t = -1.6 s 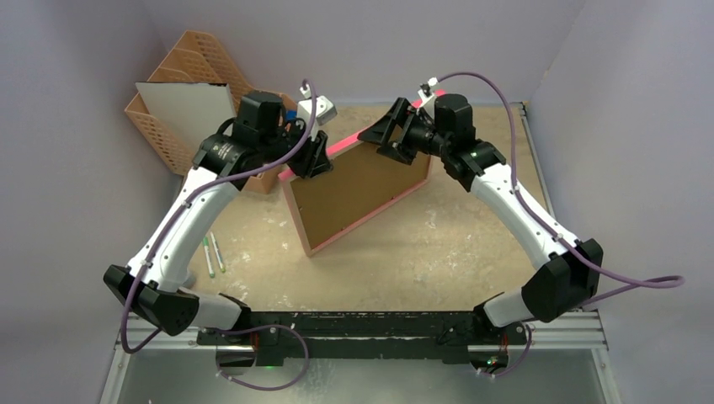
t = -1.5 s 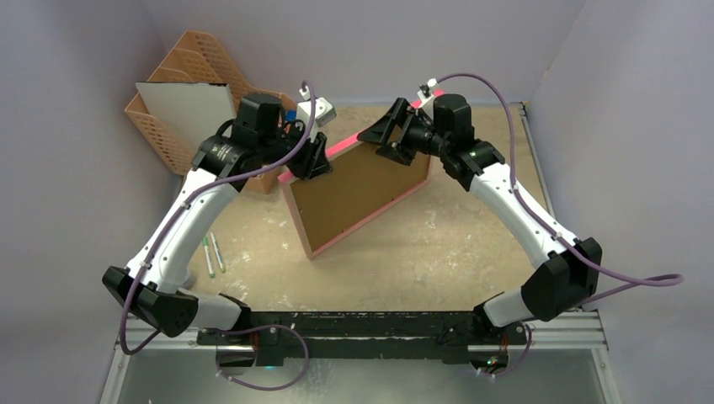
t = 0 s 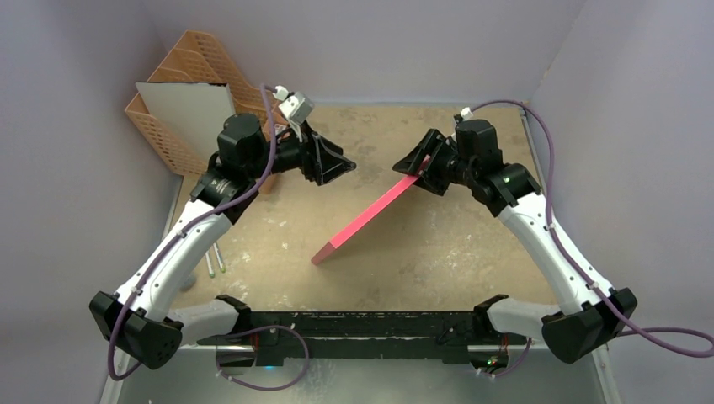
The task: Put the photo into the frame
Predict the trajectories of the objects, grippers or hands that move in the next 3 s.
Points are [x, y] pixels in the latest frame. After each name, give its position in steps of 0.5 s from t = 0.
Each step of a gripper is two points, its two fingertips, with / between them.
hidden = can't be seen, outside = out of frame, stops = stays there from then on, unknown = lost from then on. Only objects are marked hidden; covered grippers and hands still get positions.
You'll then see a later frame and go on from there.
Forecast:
robot's left gripper: [344, 150]/[355, 163] [337, 156]/[353, 161] [318, 194]/[336, 192] [302, 205]/[325, 201] [309, 209]/[329, 204] [300, 189]/[322, 183] [254, 159]/[284, 157]
robot's right gripper: [396, 166]/[413, 178] [415, 164]/[426, 172] [406, 182]/[415, 186] [407, 193]/[419, 201] [419, 190]/[438, 201] [456, 163]/[477, 178] [533, 140]/[563, 161]

